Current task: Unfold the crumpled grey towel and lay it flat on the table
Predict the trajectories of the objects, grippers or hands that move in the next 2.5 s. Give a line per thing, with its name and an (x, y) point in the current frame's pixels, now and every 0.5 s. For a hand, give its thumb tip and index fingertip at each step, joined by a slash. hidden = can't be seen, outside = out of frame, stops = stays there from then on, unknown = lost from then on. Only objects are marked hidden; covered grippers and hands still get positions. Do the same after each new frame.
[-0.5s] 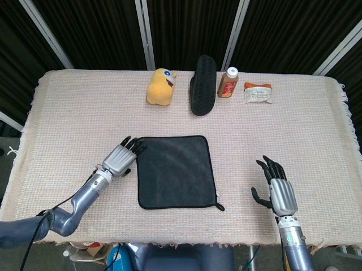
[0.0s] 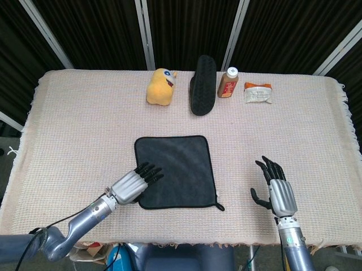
left robot hand: (140, 198)/(164, 175) (130, 211)/(151, 193) (128, 218)/(149, 201) (122, 221)/(141, 203) (119, 221)/(140, 193) (84, 196)/(83, 159)
right robot hand: (252, 189)/(255, 161) (252, 189)/(256, 160) (251, 190)/(255, 161) (251, 190)/(254, 163) (251, 191)/(254, 163) (270, 197)/(275, 165)

